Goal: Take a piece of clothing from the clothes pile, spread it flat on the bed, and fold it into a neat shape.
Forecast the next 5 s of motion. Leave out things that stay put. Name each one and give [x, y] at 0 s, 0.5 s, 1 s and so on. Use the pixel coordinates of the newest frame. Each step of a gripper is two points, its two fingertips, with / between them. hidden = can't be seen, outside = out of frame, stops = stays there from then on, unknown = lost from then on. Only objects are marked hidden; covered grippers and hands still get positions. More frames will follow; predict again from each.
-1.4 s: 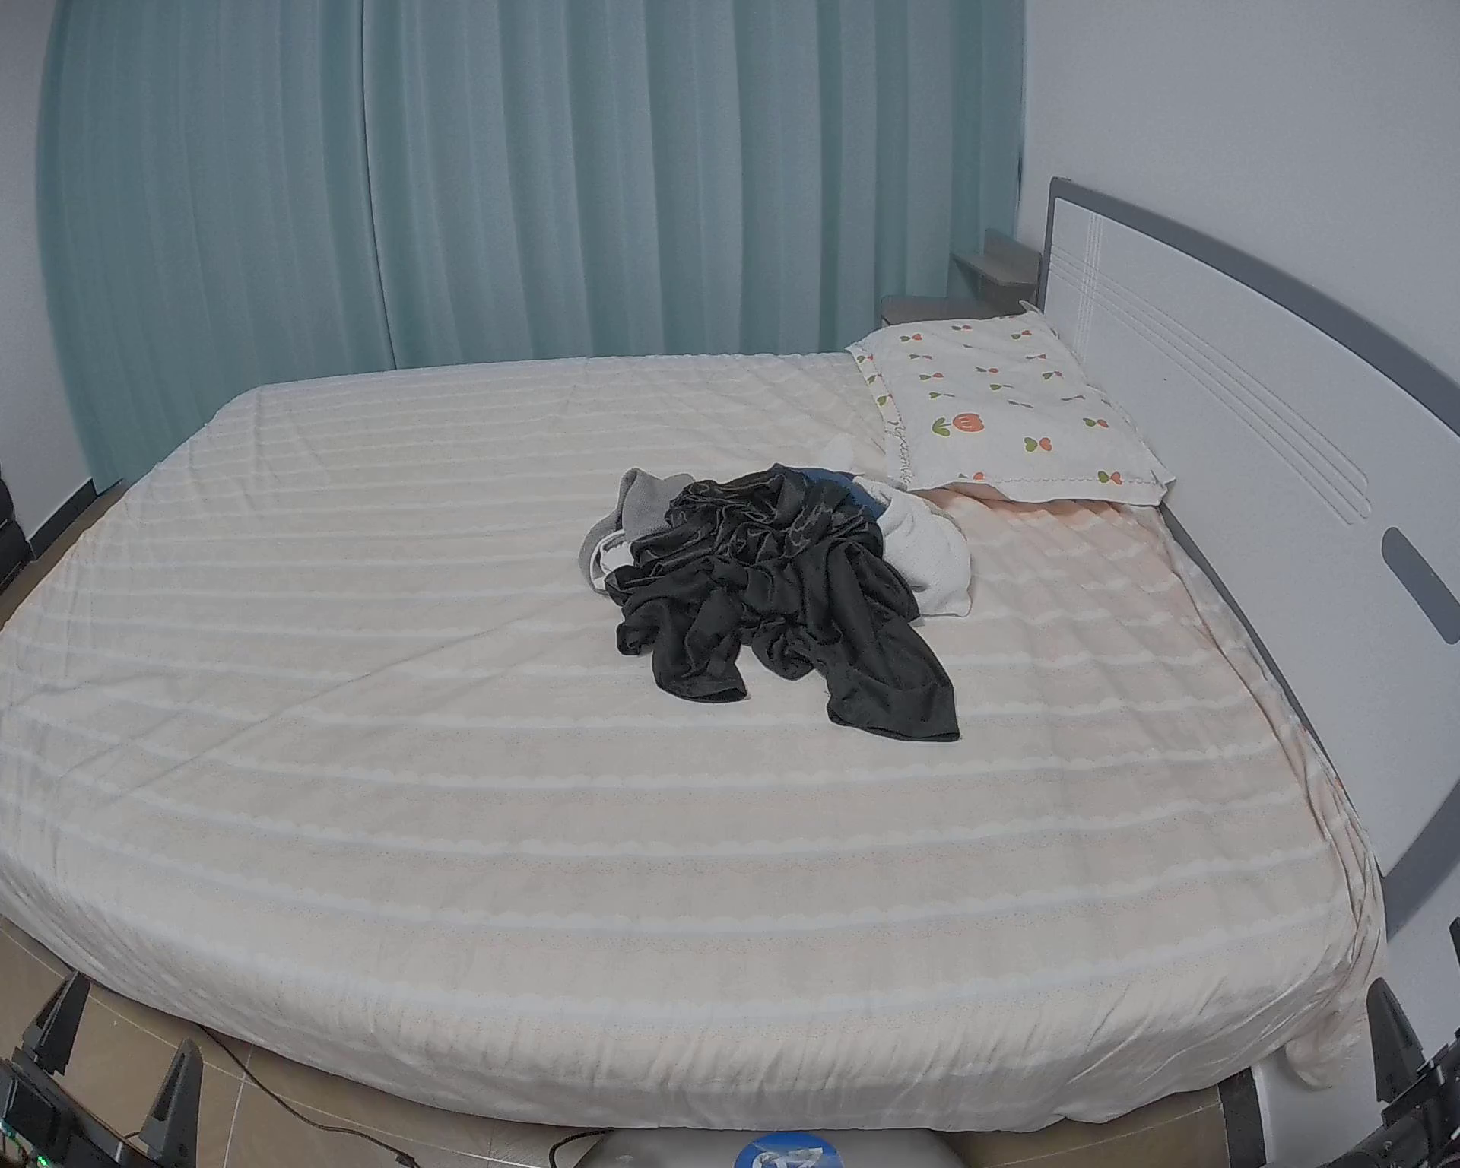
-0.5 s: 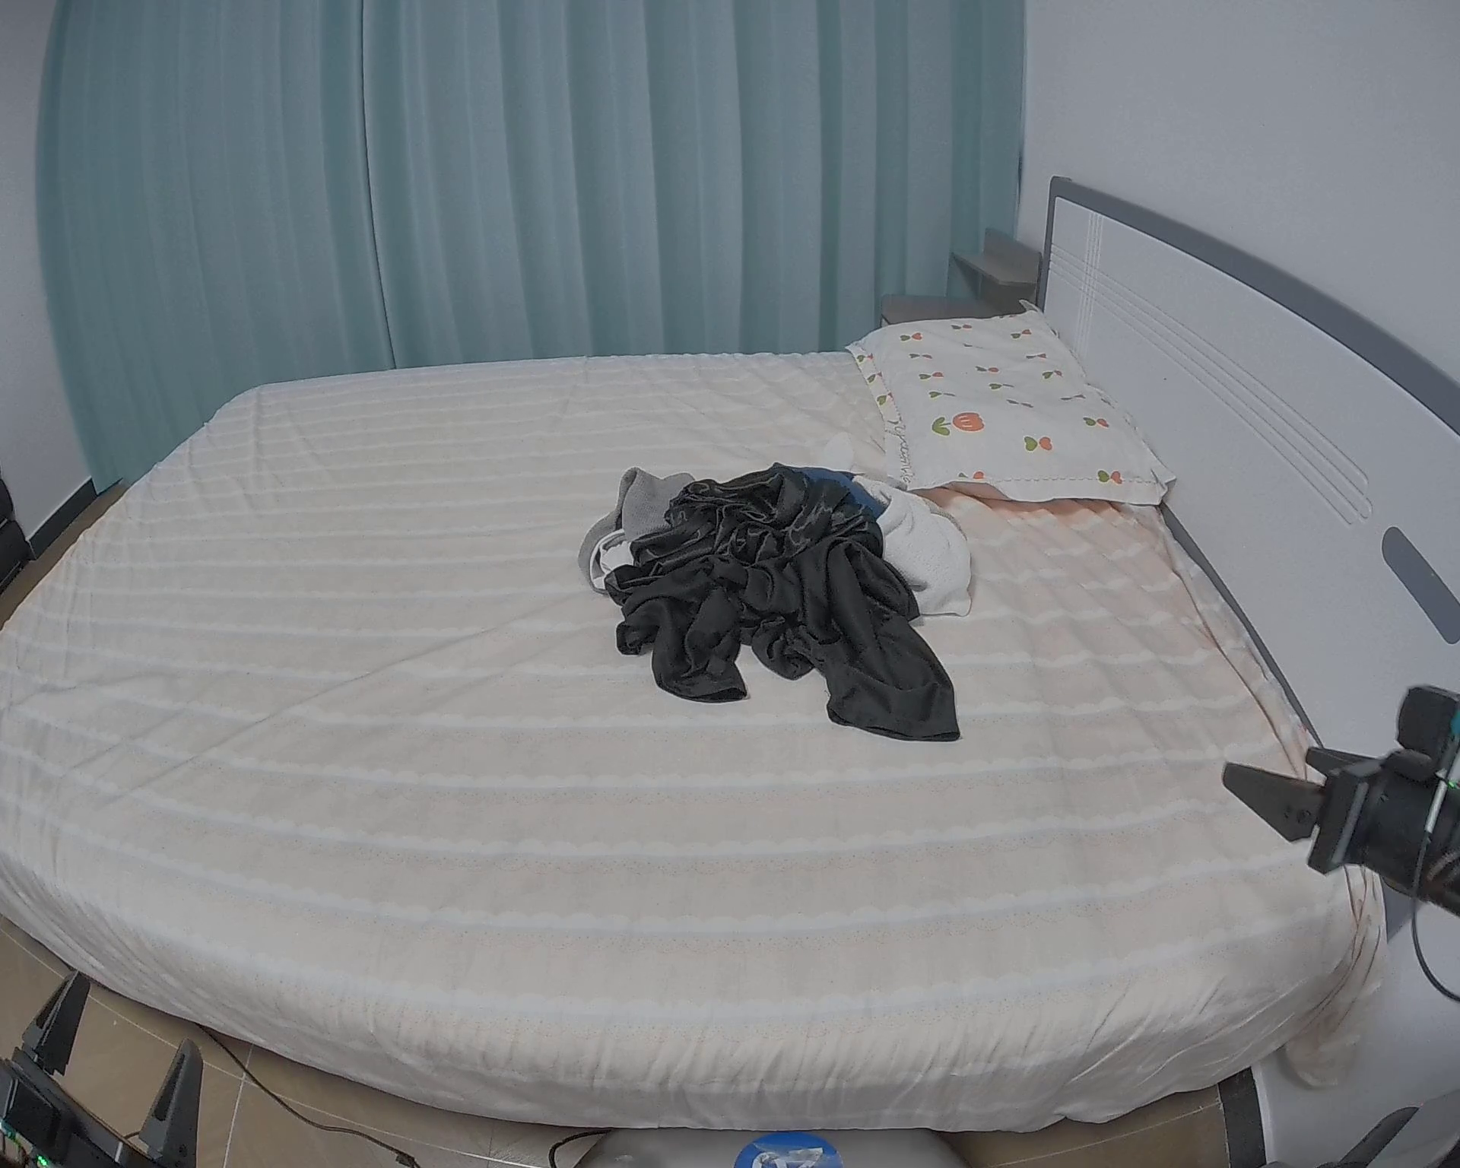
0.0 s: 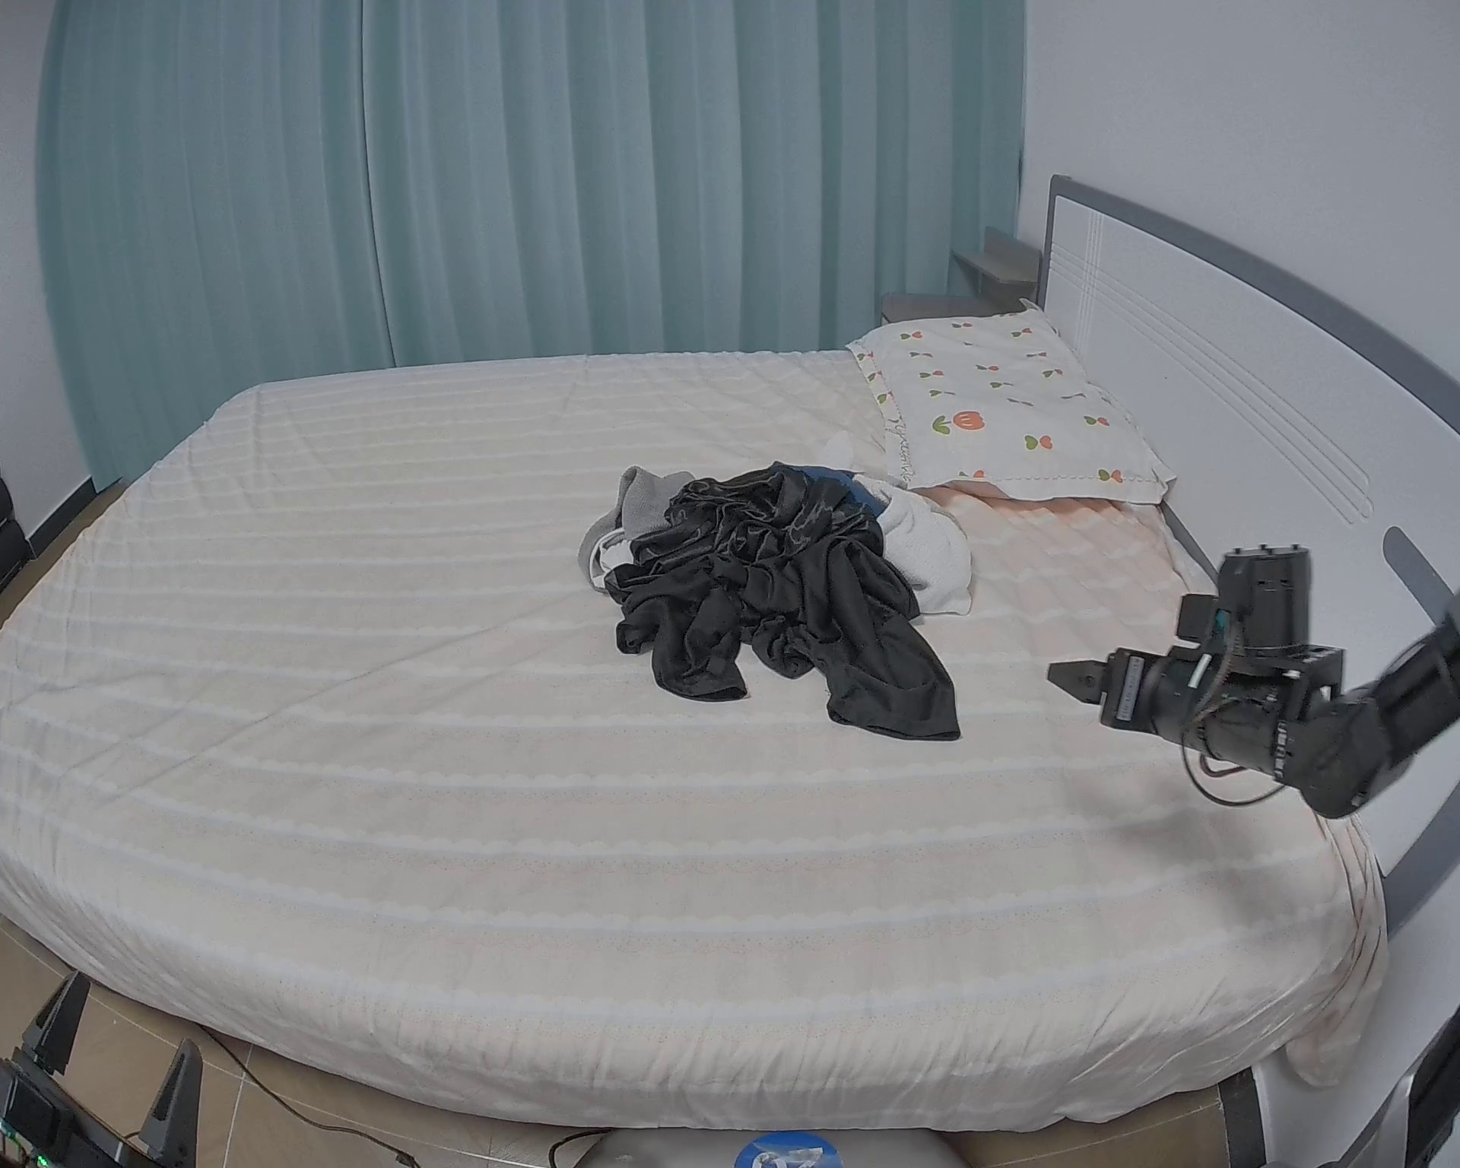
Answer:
black T-shirt: [803, 634] [803, 634] [803, 634] [803, 635] [803, 639] [803, 650] [894, 712] [909, 754] [914, 760] [917, 751] [926, 746]
robot's left gripper: [83, 977]/[189, 1042] [83, 977]/[189, 1042] [83, 977]/[189, 1042] [83, 977]/[188, 1042] [82, 977]/[188, 1041] [5, 883]/[81, 949] [173, 859]/[265, 948] [420, 841]/[537, 915] [614, 796]/[738, 838] [672, 773]/[790, 790] [662, 753]/[770, 753]
robot's right gripper: [1041, 658]/[1131, 676] [942, 652]/[1023, 676] [891, 680]/[970, 702] [906, 688]/[912, 690] [908, 694]/[914, 696] [959, 590]/[964, 594] [1018, 561]/[1022, 565] [1055, 629]/[1058, 633] [1058, 622]/[1061, 626] [1040, 591]/[1042, 595] [1057, 524]/[1059, 530]

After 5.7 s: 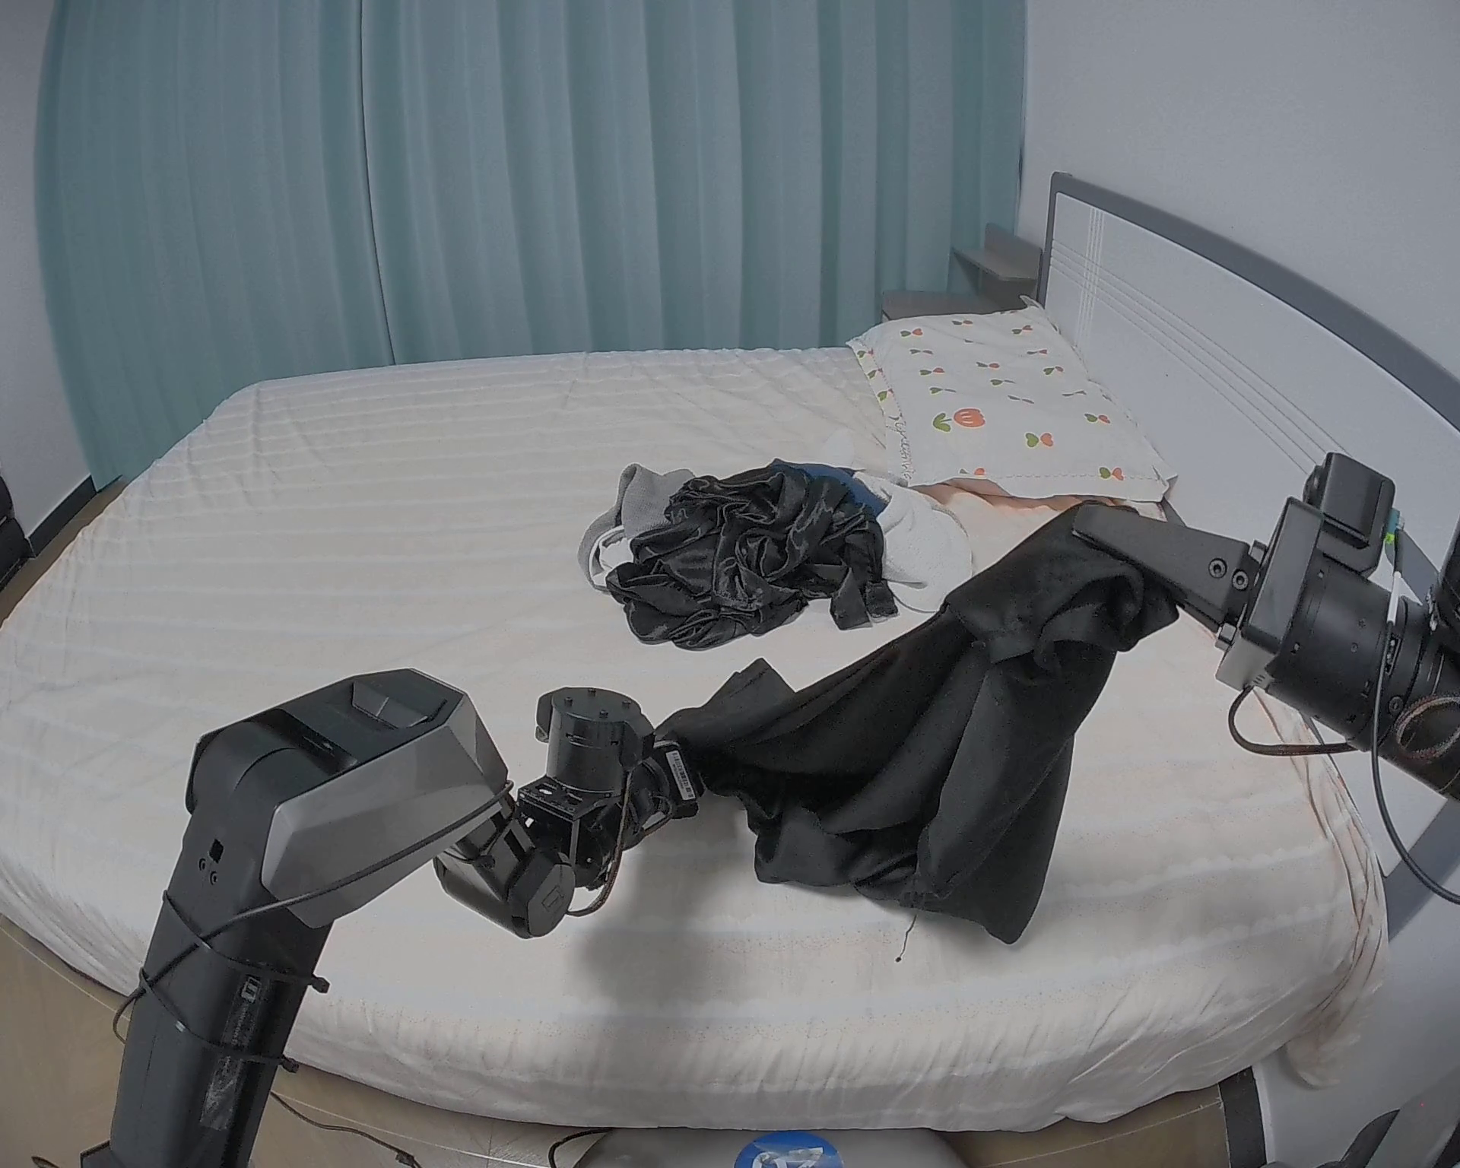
black T-shirt: [942, 741] [903, 785] [867, 691] [839, 733] [816, 763] [814, 747] [811, 731] [808, 719] [805, 715] [805, 716] [810, 725]
robot's left gripper: [657, 752]/[682, 745] [678, 726]/[685, 724] [581, 639]/[588, 634] [575, 703]/[581, 697] [565, 713]/[570, 707] [524, 687]/[529, 681] [492, 657]/[496, 650] [478, 640]/[483, 633] [461, 623]/[465, 616] [452, 618]/[456, 611] [460, 631]/[465, 624]
robot's right gripper: [1088, 510]/[1090, 516] [1009, 555]/[1013, 560] [1035, 391]/[1038, 397] [992, 550]/[995, 555] [990, 568]/[993, 573] [991, 548]/[996, 552] [996, 484]/[1001, 488] [995, 433]/[1000, 438] [977, 433]/[982, 438] [974, 433]/[980, 438] [986, 469]/[992, 473]

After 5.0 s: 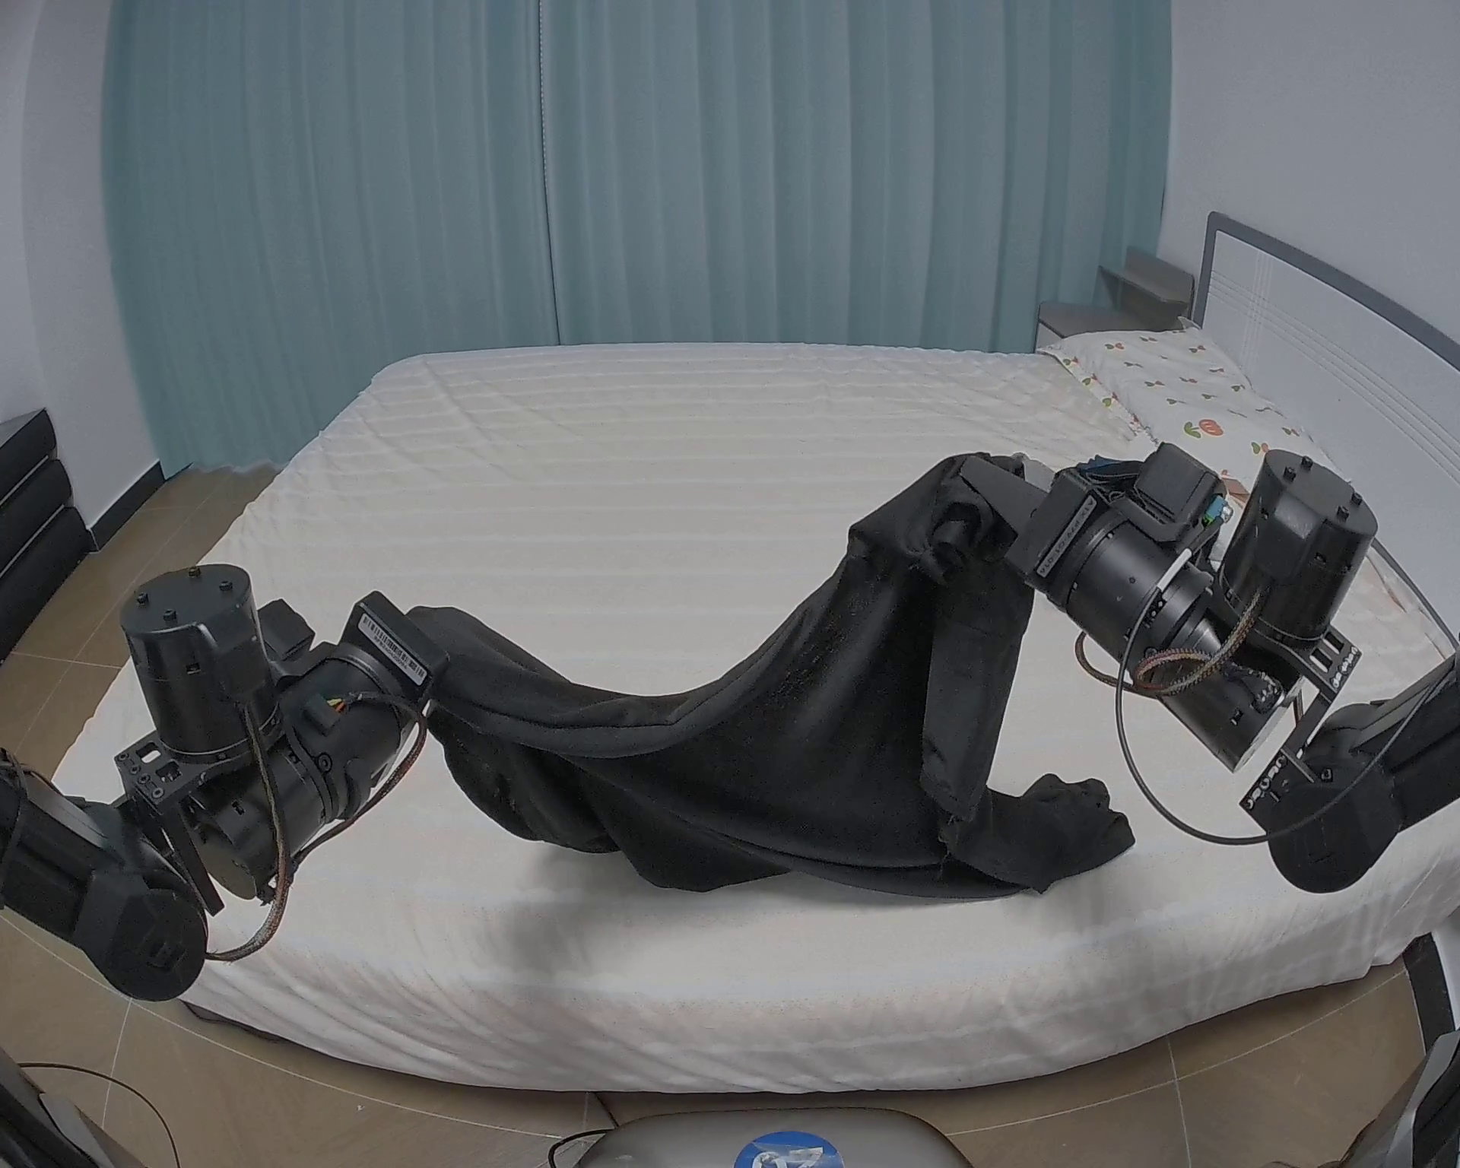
black T-shirt: [810, 725] [810, 755] [859, 709] [883, 671] [890, 636] [869, 709] [874, 762] [865, 828] [862, 844] [849, 837] [849, 841]
robot's left gripper: [460, 631]/[465, 624] [505, 681]/[510, 675] [481, 634]/[486, 627] [454, 461]/[459, 451] [530, 525]/[536, 517] [579, 588]/[583, 582] [596, 637]/[600, 631] [553, 695]/[608, 615] [500, 697]/[570, 635] [453, 688]/[521, 629] [457, 705]/[523, 645]
robot's right gripper: [986, 469]/[992, 473] [1032, 539]/[1036, 543] [1209, 433]/[1210, 439] [1321, 99]/[1321, 108] [1130, 212]/[1133, 218] [1055, 310]/[1060, 314] [1031, 380]/[1036, 383] [964, 478]/[1035, 514] [1019, 585]/[1085, 619] [1043, 653]/[1101, 689] [1049, 680]/[1072, 696]

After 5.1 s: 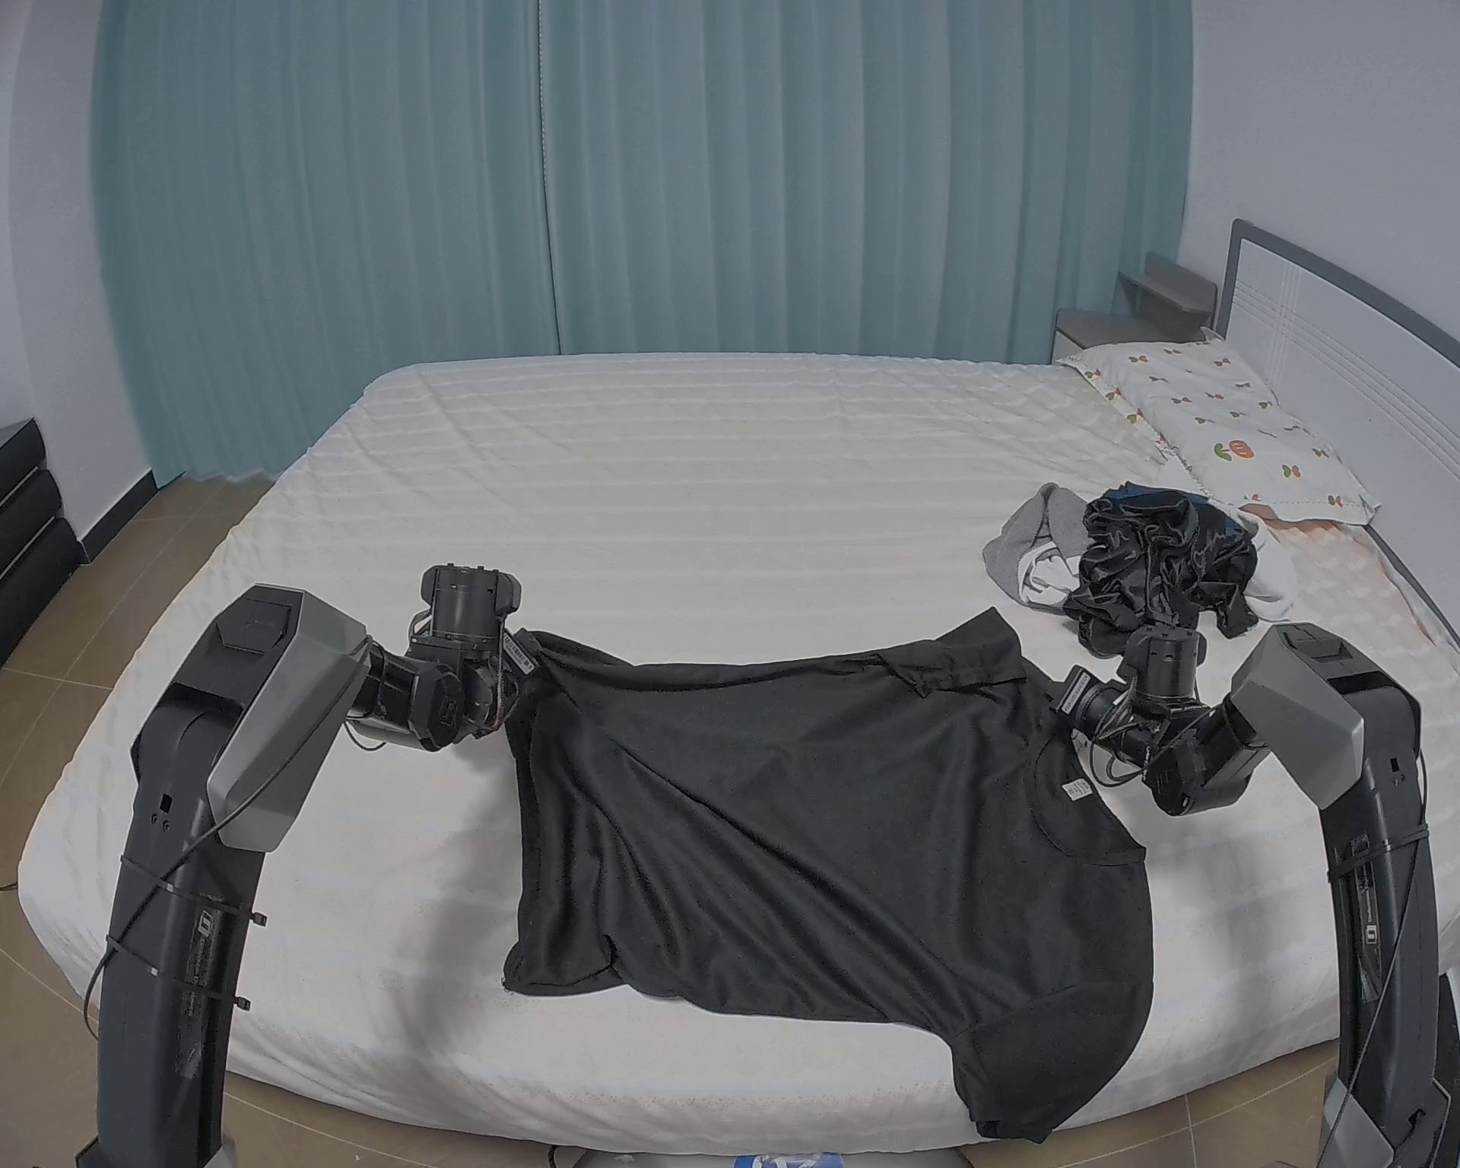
black T-shirt: [849, 842] [853, 835] [853, 836] [853, 837] [853, 837] [853, 837] [853, 806] [853, 797] stops
robot's left gripper: [460, 710]/[525, 651] [468, 727]/[528, 662] [469, 741]/[531, 675] [464, 807]/[529, 738] [475, 873]/[535, 786] [496, 907]/[557, 820] [507, 932]/[570, 847] [514, 919]/[577, 840] [510, 917]/[581, 848] [530, 911]/[535, 907] [480, 931]/[484, 927]
robot's right gripper: [1060, 675]/[1066, 680] [1107, 637]/[1110, 641] [1091, 633]/[1139, 683] [1132, 687]/[1181, 741] [1137, 775]/[1192, 825] [1110, 842]/[1166, 886] [1110, 858]/[1164, 898] [1106, 875]/[1161, 915] [1107, 875]/[1162, 914] [1103, 879]/[1157, 918] [1106, 885]/[1158, 926]

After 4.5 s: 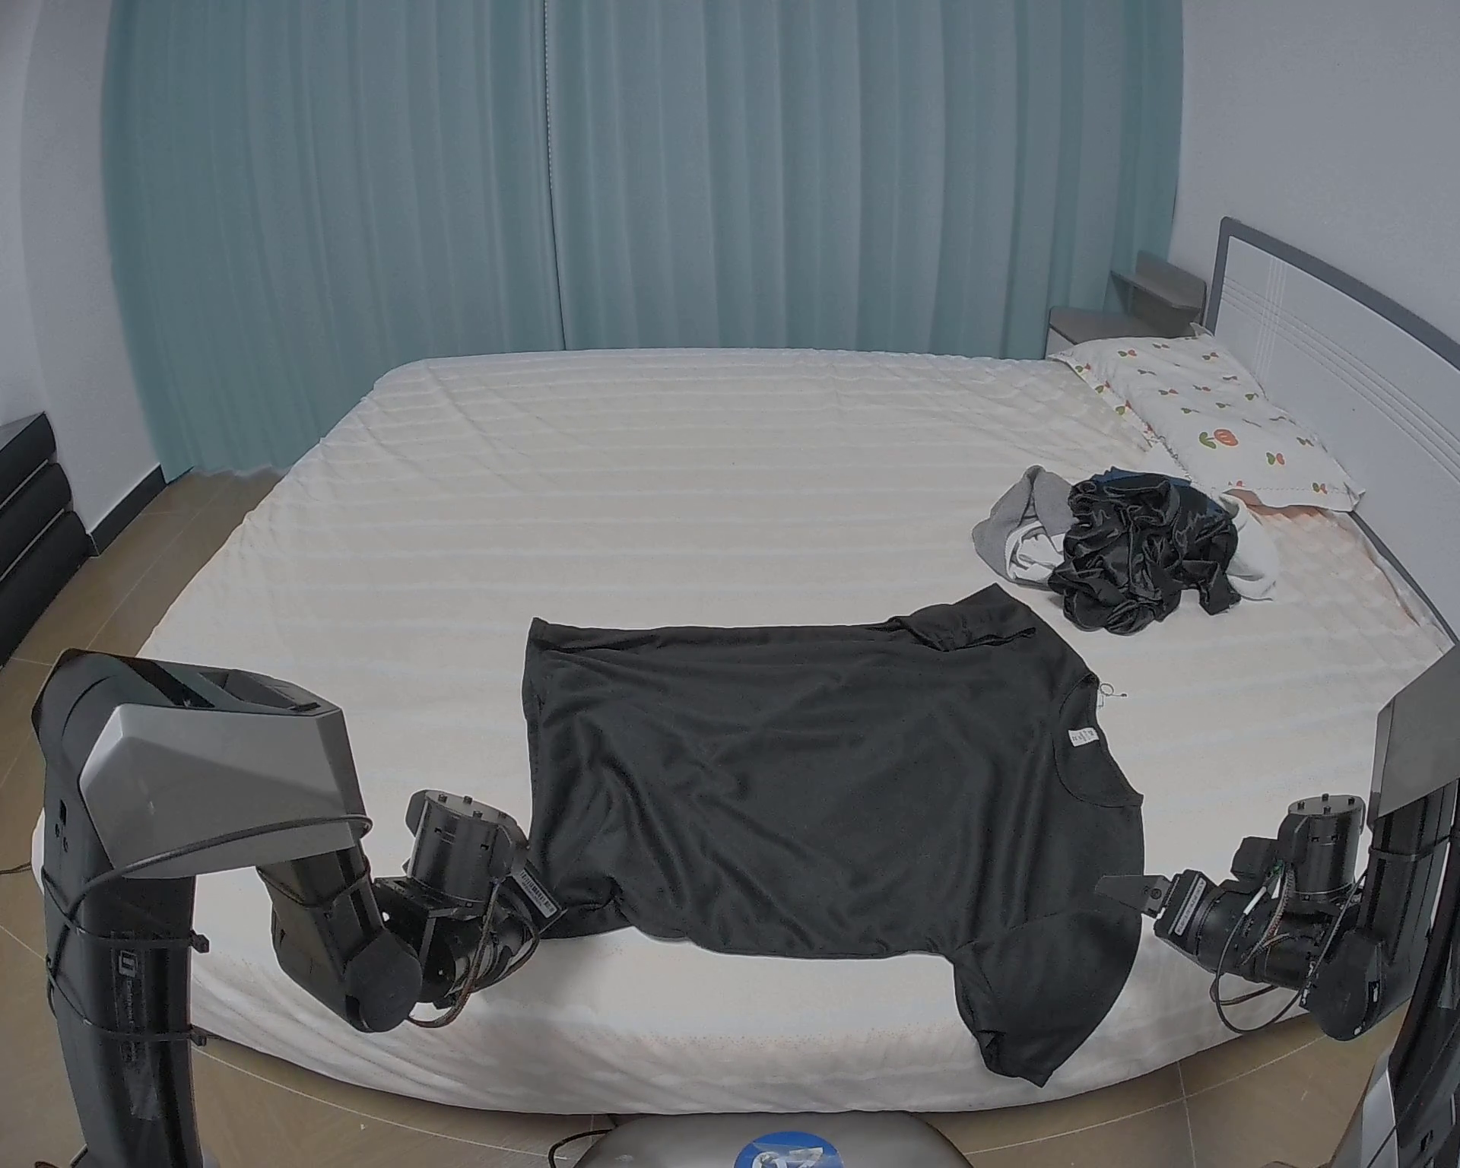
black T-shirt: [853, 796] [844, 798] [835, 801] [833, 802] [830, 803] [830, 809] [829, 820] [828, 830] [825, 842] [821, 853] [820, 875]
robot's left gripper: [530, 911]/[535, 907] [480, 931]/[484, 927] [459, 924]/[463, 920] [451, 937]/[456, 933] [447, 943]/[452, 939] [453, 946]/[458, 942] [451, 971]/[456, 967] [436, 996]/[442, 993] [407, 1017]/[487, 975] [434, 951]/[505, 876] [450, 872]/[511, 785]
robot's right gripper: [1103, 879]/[1157, 918] [1106, 885]/[1158, 926] [1108, 897]/[1150, 931] [1147, 922]/[1150, 924] [1113, 907]/[1161, 937] [1108, 888]/[1132, 908] [1152, 907]/[1156, 910] [1197, 892]/[1200, 893] [1160, 896]/[1210, 922] [1161, 858]/[1207, 898] [1151, 861]/[1198, 901]

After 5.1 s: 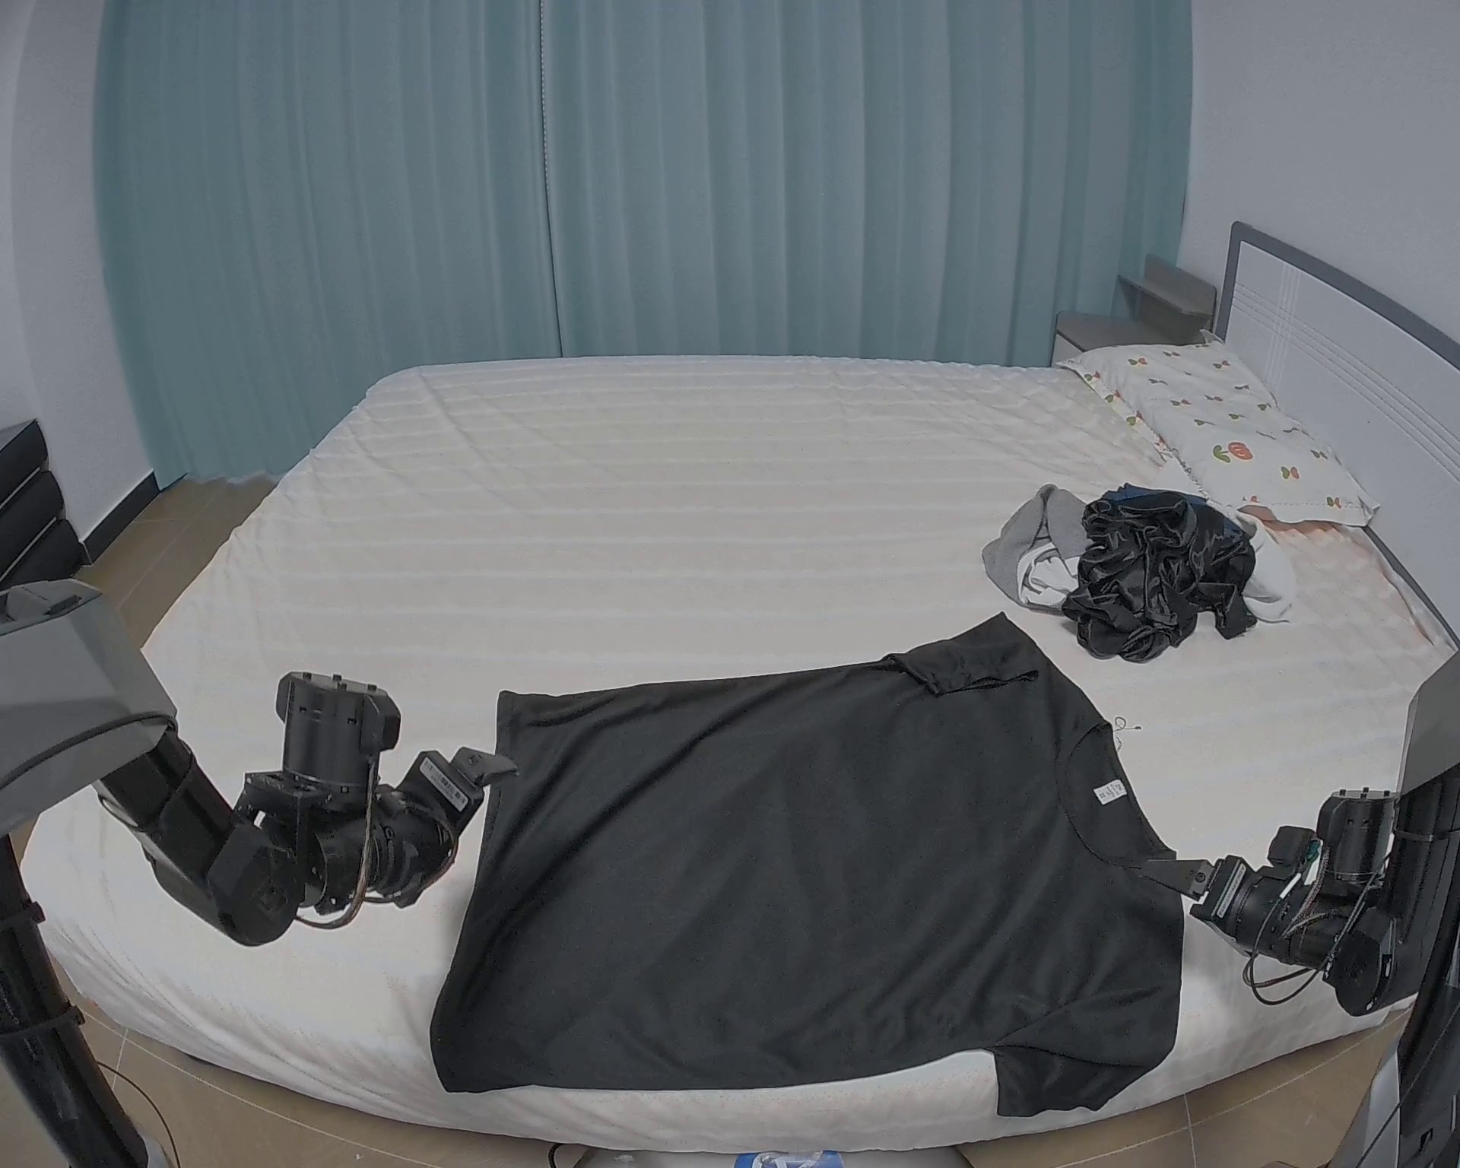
robot's left gripper: [449, 841]/[508, 753] [477, 715]/[532, 636] [483, 719]/[543, 656] [508, 698]/[517, 690] [483, 668]/[486, 664] [449, 702]/[495, 633] [436, 733]/[480, 656] [432, 777]/[473, 698] [429, 793]/[470, 714] stops
robot's right gripper: [1149, 862]/[1195, 903] [1139, 866]/[1186, 906] [1130, 870]/[1177, 910] [1127, 872]/[1175, 911] [1128, 869]/[1176, 909] [1136, 815]/[1180, 862] [1119, 689]/[1166, 737] [1033, 647]/[1089, 685] [1018, 634]/[1079, 662] [1047, 656]/[1056, 662] [1069, 619]/[1072, 621]

